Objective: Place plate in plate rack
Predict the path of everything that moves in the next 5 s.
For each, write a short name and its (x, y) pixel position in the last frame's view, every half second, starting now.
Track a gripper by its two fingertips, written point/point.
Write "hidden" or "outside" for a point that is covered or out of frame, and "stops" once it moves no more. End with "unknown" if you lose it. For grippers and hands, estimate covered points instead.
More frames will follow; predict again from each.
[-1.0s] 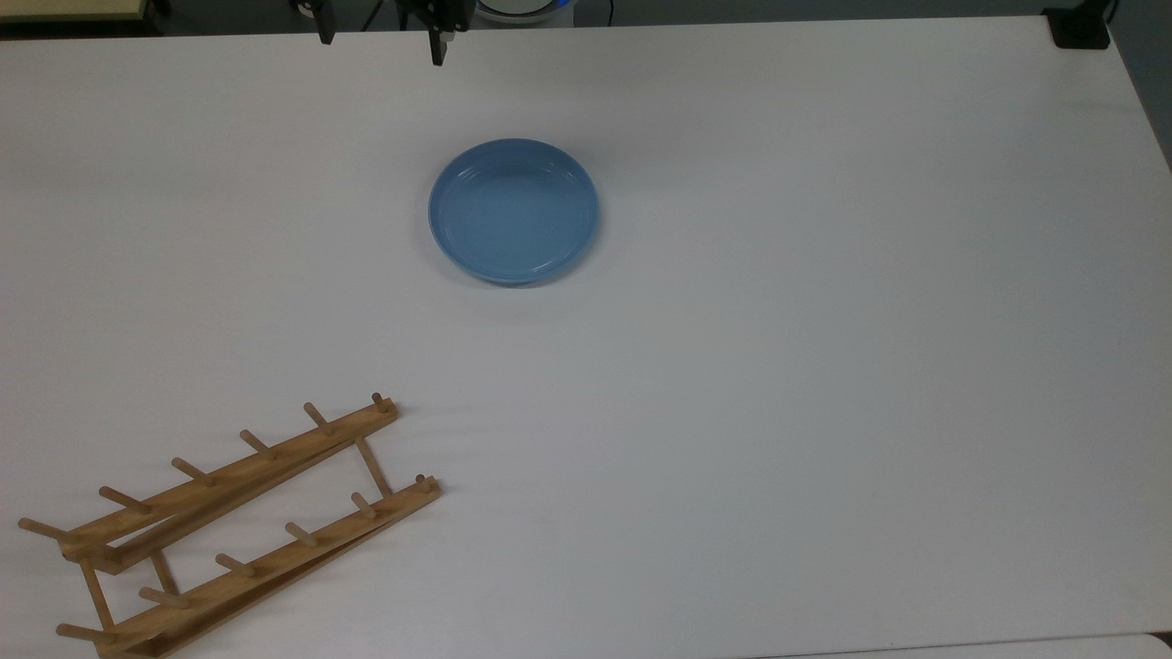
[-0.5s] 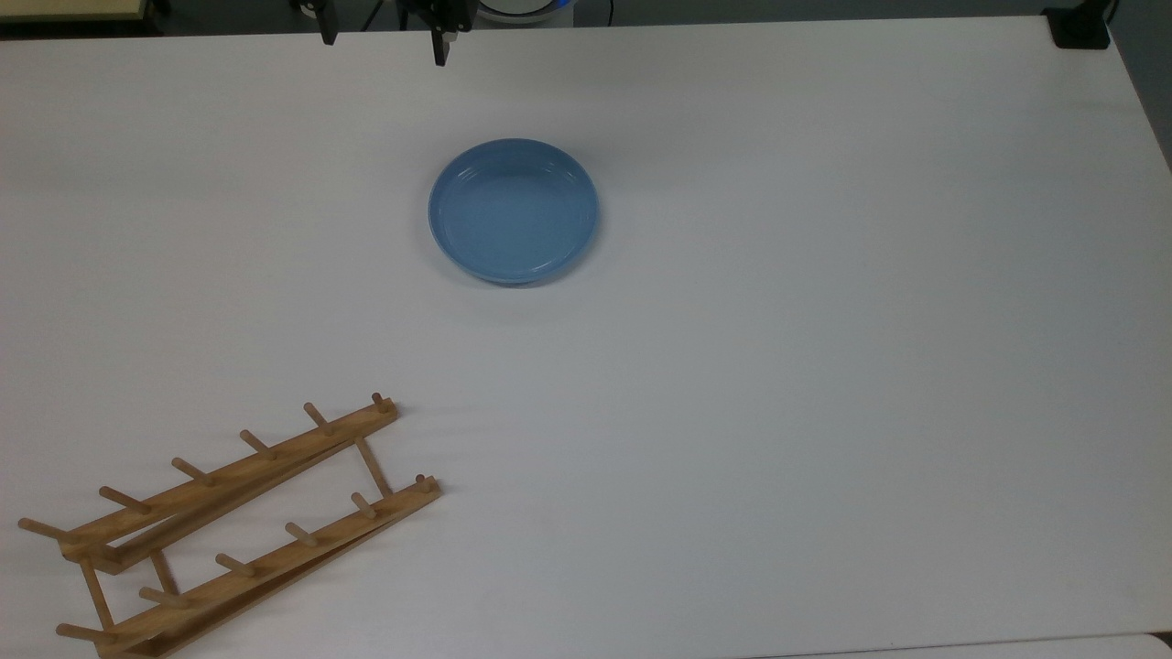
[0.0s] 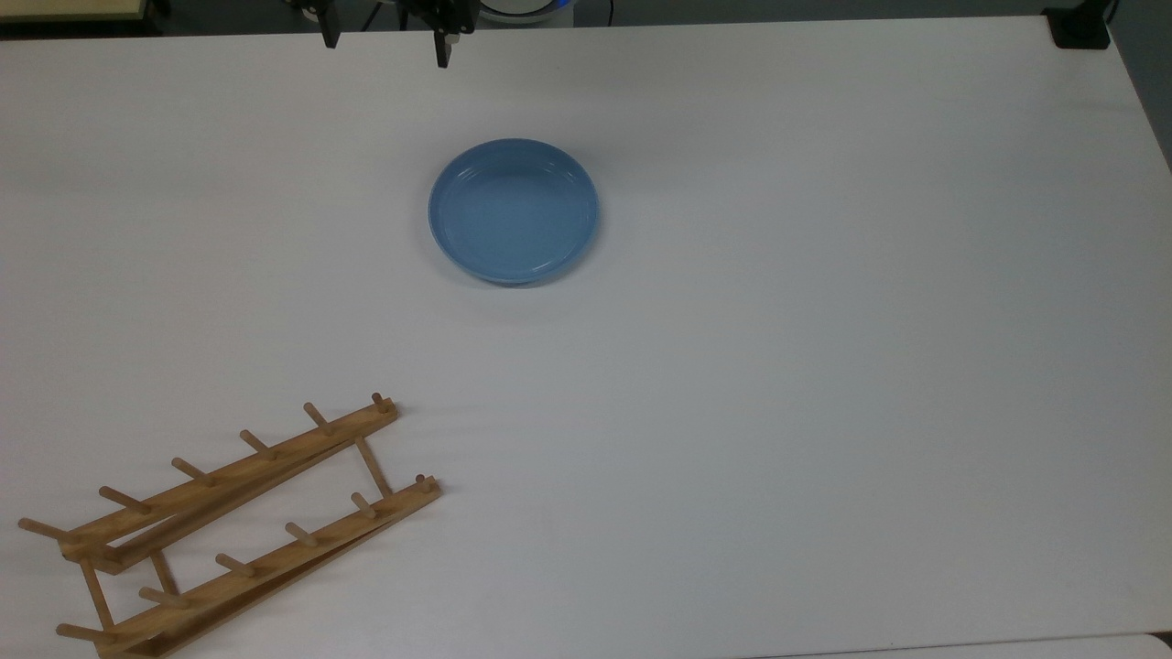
blue plate: (515, 210) (515, 210) (515, 210) (515, 210) (506, 216) (485, 228) (431, 244) (267, 332) (176, 424) (153, 446) (152, 467)
gripper: (338, 42)/(440, 60) (350, 105)/(449, 94) (365, 199)/(440, 172) (410, 244)/(443, 229) (423, 246)/(435, 241) (407, 252)/(412, 251) (319, 218)/(325, 218) (156, 245)/(162, 248) (109, 324)/(114, 327) (95, 342)/(100, 346) (85, 361)/(90, 365)

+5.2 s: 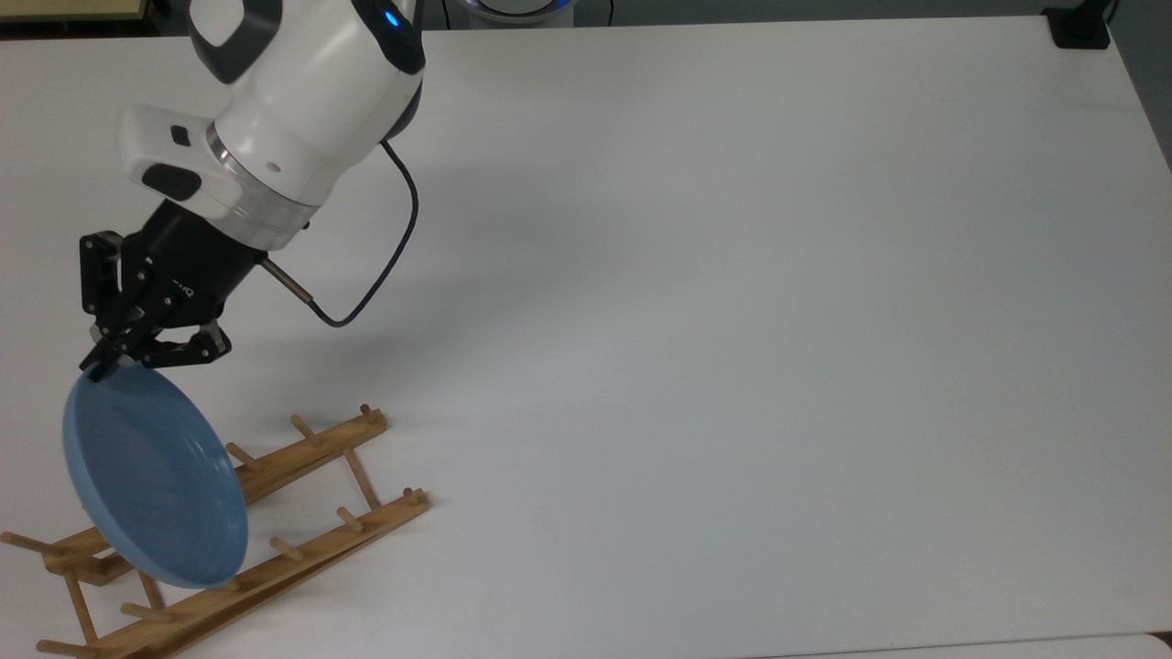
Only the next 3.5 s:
blue plate: (156, 474) (173, 481) (194, 492) (203, 501) stops
gripper: (91, 368)/(95, 372) (106, 378)/(110, 382) (123, 397)/(151, 418) (129, 379)/(219, 444) (165, 347)/(254, 418) (321, 238)/(409, 296) (389, 99)/(488, 122) (393, 64)/(491, 83)

